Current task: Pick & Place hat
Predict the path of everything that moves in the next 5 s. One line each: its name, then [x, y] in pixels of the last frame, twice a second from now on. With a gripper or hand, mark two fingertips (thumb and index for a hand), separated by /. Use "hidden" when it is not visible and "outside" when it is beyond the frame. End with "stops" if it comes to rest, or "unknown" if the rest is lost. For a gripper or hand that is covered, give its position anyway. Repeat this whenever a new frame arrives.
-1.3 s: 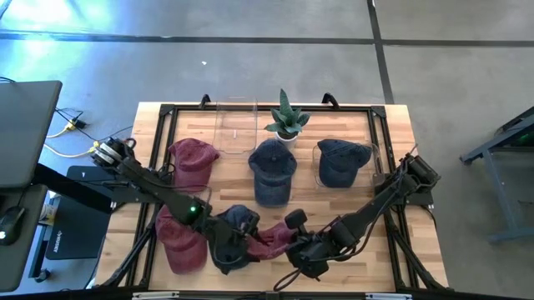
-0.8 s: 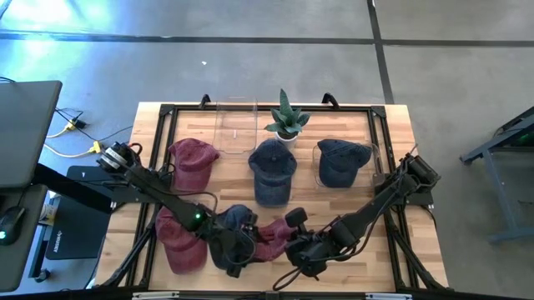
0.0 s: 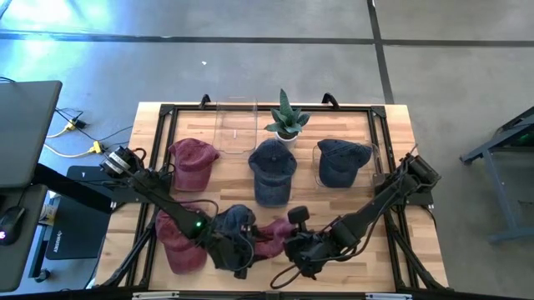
maroon baseball cap: [272, 238] [271, 239] [270, 240] [266, 225] [250, 156] [236, 119] [239, 124] [239, 117] stops
human hand: outside outside outside outside outside outside [185, 293]/[181, 288] [183, 272]/[195, 267] outside outside outside
robot's left gripper: [272, 240]/[270, 257] [269, 238]/[268, 253] [266, 251]/[266, 251] [262, 217]/[262, 217] [243, 140]/[243, 141] [232, 99]/[232, 100] [240, 108]/[240, 109] [238, 96]/[238, 97] [229, 85]/[232, 95] [235, 107]/[235, 118] [221, 171]/[222, 183]
robot's right gripper: [287, 238]/[286, 238] [286, 239]/[286, 239] [289, 251]/[288, 243] [299, 264]/[299, 253] [294, 266]/[294, 256] [289, 265]/[288, 256] [292, 237]/[292, 229] [292, 235]/[292, 228] [293, 237]/[293, 230] [289, 234]/[289, 227] [287, 229]/[287, 222]

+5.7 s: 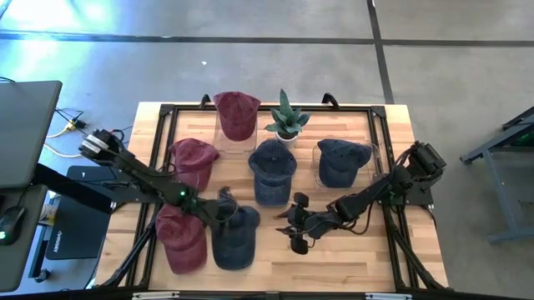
navy blue baseball cap: [234, 238] [236, 239] [238, 241] [250, 244] [275, 245] [292, 226] [309, 230] [331, 248] [342, 245] [346, 245] [347, 245]
robot's left gripper: [246, 214]/[245, 226] [258, 223]/[255, 235] [241, 197]/[243, 209] [250, 212]/[249, 225] [259, 226]/[253, 239] [266, 215]/[261, 228] [263, 232]/[256, 244] [289, 240]/[282, 251] [293, 231]/[288, 243] [280, 222]/[277, 233] [279, 225]/[275, 236]
robot's right gripper: [277, 229]/[278, 218] [272, 227]/[274, 214] [259, 234]/[260, 221] [265, 240]/[265, 239] [289, 242]/[289, 242] [299, 210]/[299, 210] [313, 251]/[312, 250] [342, 277]/[343, 270] [333, 270]/[334, 265] [326, 244]/[327, 230] [332, 229]/[332, 219]

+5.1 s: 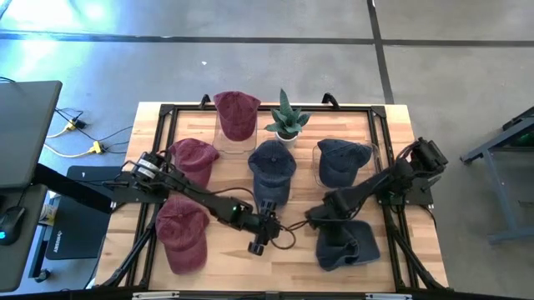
navy blue baseball cap: [347, 245] [315, 238] [314, 238] [313, 237] [310, 238] [308, 228] [303, 217] [303, 216] [310, 225] [321, 229] [324, 229]
robot's left gripper: [279, 225]/[275, 236] [283, 226]/[280, 238] [294, 228]/[293, 229] [291, 225]/[291, 225] [287, 235]/[287, 236] [294, 248]/[294, 249] [285, 218]/[285, 218] [301, 244]/[301, 244] [299, 225]/[299, 226] [290, 226]/[290, 227] [296, 236]/[296, 236]
robot's right gripper: [332, 230]/[332, 222] [305, 213]/[305, 213] [298, 213]/[299, 212] [301, 223]/[301, 222] [301, 222]/[301, 220] [296, 209]/[297, 207] [300, 225]/[301, 215] [303, 235]/[304, 231] [306, 245]/[306, 245] [338, 244]/[338, 244] [327, 246]/[327, 245]

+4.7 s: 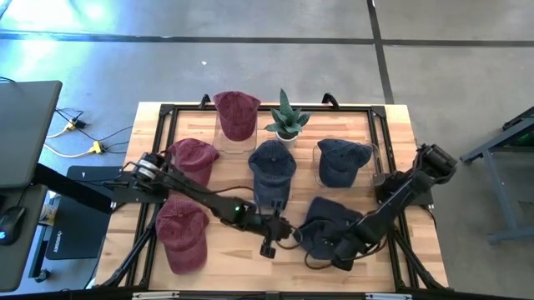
navy blue baseball cap: [326, 228] [323, 230] [323, 228] [321, 226] [315, 226] [313, 226] [310, 226] [306, 227] [301, 229] [299, 232] [306, 232]
robot's left gripper: [292, 230]/[292, 231] [300, 246]/[300, 247] [313, 239]/[313, 239] [304, 213]/[304, 213] [313, 242]/[313, 242] [312, 235]/[300, 247] [312, 239]/[299, 253] [294, 242]/[289, 247] [292, 247]/[290, 248] [306, 251]/[297, 263] [308, 243]/[301, 257]
robot's right gripper: [339, 242]/[339, 241] [322, 258]/[321, 253] [329, 262]/[327, 251] [333, 250]/[333, 249] [325, 251]/[325, 250] [325, 251]/[325, 250] [321, 244]/[321, 244] stops

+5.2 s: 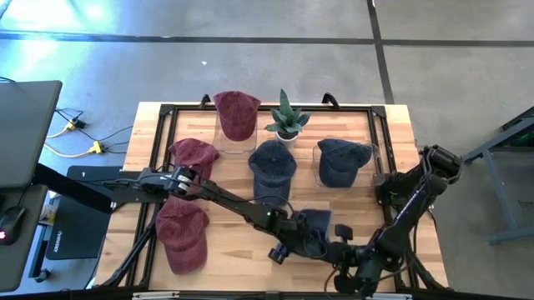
navy blue baseball cap: [310, 233] [315, 227] [314, 227] [315, 227] [315, 227] [315, 227] [315, 227] [301, 250] [288, 262] [293, 251] [295, 250]
robot's left gripper: [301, 235]/[294, 248] [294, 221]/[287, 234] [299, 230]/[294, 244] [296, 235]/[291, 245] [294, 234]/[293, 235] [293, 233]/[293, 233] [292, 236]/[292, 236] [286, 251]/[286, 252] [274, 259]/[273, 259] [293, 226]/[293, 227] [300, 222]/[296, 225]
robot's right gripper: [322, 260]/[322, 259] [317, 253]/[317, 253] [316, 252]/[317, 252] [315, 251]/[315, 251] [320, 260]/[320, 255] [319, 270]/[317, 257] [320, 254]/[320, 250] [318, 266]/[317, 266] [317, 262]/[317, 261] [317, 252]/[316, 251] [318, 249]/[318, 247]

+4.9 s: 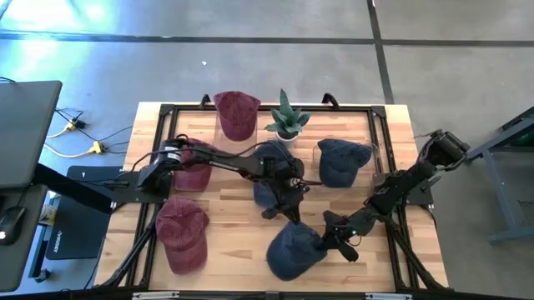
navy blue baseball cap: [295, 250] [295, 249] [295, 248] [296, 249] [298, 251] [298, 252] [299, 253] [301, 255] stops
robot's left gripper: [298, 223]/[296, 225] [301, 197]/[295, 206] [277, 220]/[272, 226] [277, 248]/[274, 252] [294, 230]/[291, 235] [305, 223]/[301, 229] [318, 226]/[305, 237] [313, 232]/[300, 240] [304, 239]/[289, 243] [311, 233]/[306, 237] [306, 238]/[295, 242]
robot's right gripper: [317, 250]/[317, 248] [324, 255]/[321, 247] [319, 250]/[314, 238] [321, 256]/[312, 245] [323, 259]/[315, 249] [321, 257]/[321, 256] [321, 258]/[320, 257] [321, 258]/[321, 258] [325, 261]/[325, 261] [322, 257]/[321, 257] [319, 254]/[319, 253]

